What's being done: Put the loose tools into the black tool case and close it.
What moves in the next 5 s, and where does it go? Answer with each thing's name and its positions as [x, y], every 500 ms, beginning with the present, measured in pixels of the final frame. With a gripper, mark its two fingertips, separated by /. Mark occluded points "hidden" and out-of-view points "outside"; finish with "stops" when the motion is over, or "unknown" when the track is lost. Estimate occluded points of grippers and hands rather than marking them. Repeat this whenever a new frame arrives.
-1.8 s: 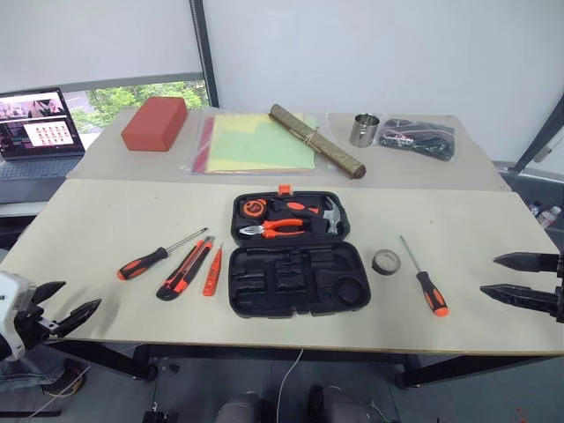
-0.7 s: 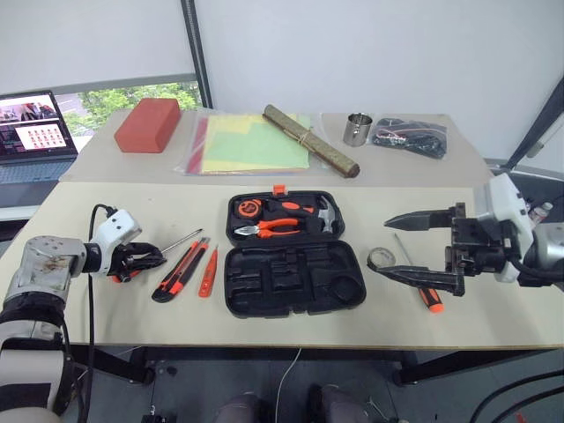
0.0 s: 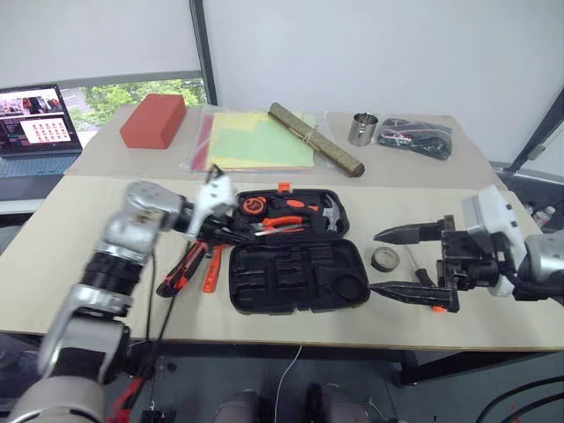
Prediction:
black and orange screwdriver: [254, 234] [279, 249] [282, 249] [283, 249] [279, 249] stops
black and orange screwdriver: [426, 281] [426, 281] [426, 281] [426, 281] [426, 281] [424, 279] [425, 266] [378, 255] [316, 257] [308, 256] [307, 258]
left gripper: [256, 231]/[256, 240] [281, 247]/[279, 253] [286, 249]/[283, 257] [280, 236]/[286, 246] [282, 221]/[287, 243] [289, 219]/[288, 252] [288, 232]/[281, 271] [262, 244]/[256, 282] [245, 247]/[242, 285] [241, 243]/[241, 281] [243, 241]/[242, 278]
right gripper: [373, 238]/[367, 286] [373, 240]/[361, 283] [375, 239]/[361, 282] [374, 238]/[360, 280] [420, 258]/[393, 283] [445, 278]/[410, 288] [443, 279]/[416, 282] [395, 260]/[387, 269] [333, 252]/[333, 265] [324, 239]/[324, 265] [307, 243]/[308, 261]

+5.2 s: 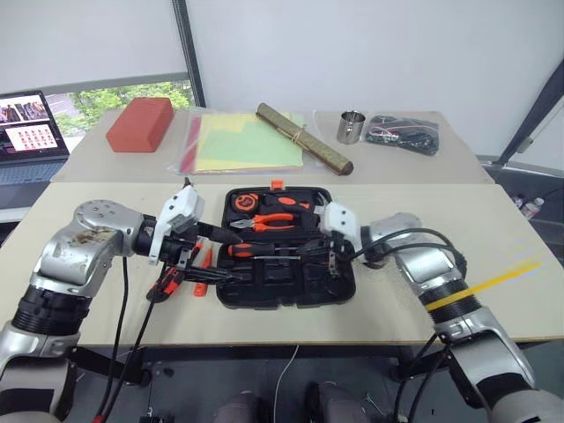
orange voltage tester pen: [211, 271] [211, 271] [211, 271] [211, 271] [212, 271] [207, 265] [218, 254] [255, 254] [259, 264] stops
left gripper: [243, 241]/[242, 278] [225, 243]/[228, 277] [158, 255]/[181, 275] [171, 248]/[194, 260] [205, 267]/[215, 273] [211, 266]/[216, 270] [218, 250]/[221, 258] [249, 249]/[247, 259] [257, 255]/[254, 265] [266, 240]/[263, 257] [266, 253]/[265, 257]
right gripper: [296, 249]/[298, 256] [293, 246]/[293, 257] [303, 220]/[295, 253] [312, 228]/[301, 266] [316, 228]/[303, 266] [320, 237]/[310, 277] [324, 254]/[318, 298] [327, 258]/[319, 302] [327, 257]/[317, 299] [327, 257]/[316, 298] [328, 253]/[316, 293]

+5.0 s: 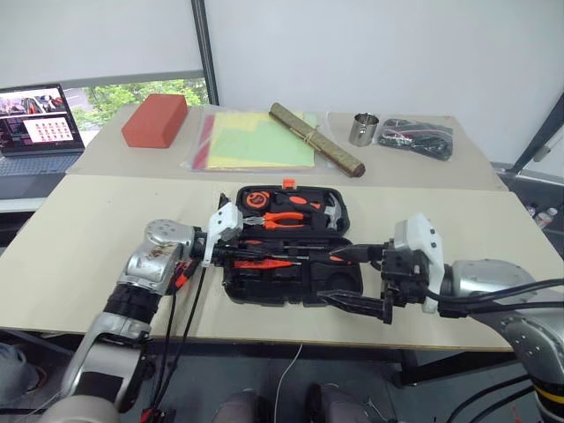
orange and black utility knife: [182, 268] [182, 268] [182, 268] [182, 268] [182, 268] [179, 264] [197, 251] [269, 282] [273, 288] [275, 288] [280, 286]
left gripper: [266, 253]/[265, 257] [271, 260]/[269, 264] [267, 257]/[265, 262] [205, 235]/[218, 253] [127, 281]/[153, 299] [166, 264]/[185, 280] [185, 253]/[193, 267] [250, 274]/[247, 299] [264, 275]/[257, 301] [266, 273]/[262, 287] [268, 283]/[265, 292]
right gripper: [328, 253]/[316, 293] [328, 250]/[316, 290] [328, 245]/[315, 284] [316, 237]/[306, 276] [302, 240]/[297, 284] [298, 246]/[294, 289] [311, 257]/[305, 299] [326, 265]/[318, 309] [333, 264]/[321, 307] stops

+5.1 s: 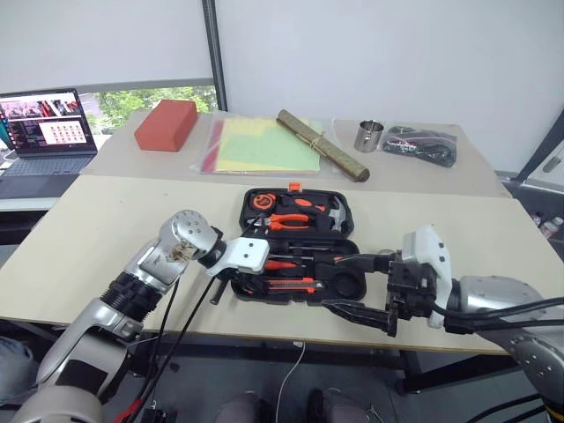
black and orange screwdriver: [277, 249] [277, 249] [277, 249] [277, 249] [277, 249] [277, 249] [277, 254] [277, 263] [276, 268] stops
black and orange screwdriver: [307, 258] [307, 258] [307, 258] [307, 258] [307, 258] [307, 258] [310, 264] [315, 274] [315, 281] stops
orange voltage tester pen: [260, 266] [260, 266] [260, 266] [260, 266] [260, 266] [260, 266] [261, 271] [262, 280] [259, 283] [259, 292] [262, 291]
orange and black utility knife: [281, 286] [280, 288] [278, 287] [276, 287] [276, 287] [276, 287] [276, 292] [277, 301] [273, 304] [272, 317] [275, 316]
roll of black tape: [384, 260] [384, 260] [386, 260] [385, 256] [361, 268] [344, 284] [346, 290] [352, 300] [348, 307] [344, 318] [348, 317]
black tool case: [289, 249] [289, 249] [289, 249] [289, 249] [289, 249] [289, 249] [291, 254] [295, 263] [292, 267] stops
left gripper: [269, 285]/[265, 293] [265, 234]/[261, 259] [273, 233]/[267, 271] [276, 239]/[270, 278] [275, 248]/[266, 287] [268, 250]/[260, 288] [254, 258]/[249, 286] [237, 275]/[235, 286] [223, 287]/[222, 293] [213, 269]/[216, 275] [220, 230]/[228, 239]
right gripper: [335, 261]/[321, 302] [397, 281]/[377, 313] [395, 267]/[379, 286] [377, 256]/[366, 263] [353, 271]/[342, 284] [355, 268]/[344, 287] [365, 265]/[357, 279] [364, 278]/[363, 287] [372, 296]/[373, 302] [378, 270]/[373, 276] [367, 222]/[357, 231]

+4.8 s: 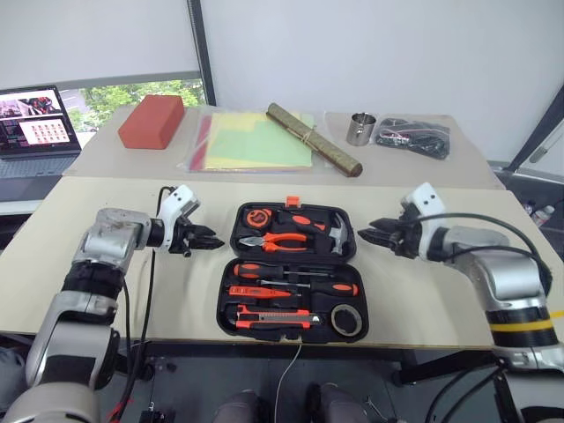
black and orange screwdriver: [278, 271] [279, 269] [281, 267] [289, 259] hidden hidden hidden hidden hidden hidden hidden
black and orange screwdriver: [316, 286] [317, 282] [318, 278] [327, 267] hidden hidden hidden hidden hidden hidden hidden
orange voltage tester pen: [261, 293] [263, 288] [265, 284] [277, 277] hidden hidden hidden hidden hidden hidden hidden
orange and black utility knife: [274, 318] [277, 312] [279, 306] [292, 294] [290, 290] [289, 286] hidden hidden hidden hidden hidden
roll of black tape: [346, 320] [350, 313] [354, 305] [364, 293] [360, 293] [358, 293] hidden hidden hidden hidden hidden
black tool case: [293, 274] [295, 267] [298, 260] [310, 250] [312, 259] [321, 268] [325, 273] [330, 271] stops
left gripper: [216, 233]/[225, 243] [227, 225]/[232, 233] [238, 217]/[239, 223] [234, 213]/[236, 221] [201, 231]/[209, 245] [179, 231]/[192, 249] [252, 230]/[253, 238] [279, 229]/[278, 233] [311, 251]/[309, 255] [320, 259]/[318, 263] [321, 258]/[319, 261]
right gripper: [369, 223]/[358, 233] [363, 221]/[357, 229] [357, 219]/[356, 226] [371, 220]/[368, 232] [396, 252]/[384, 269] [400, 303]/[387, 323] [362, 320]/[361, 326] [384, 286]/[383, 290] [368, 283]/[367, 287] [375, 299]/[374, 302] [371, 298]/[369, 302]

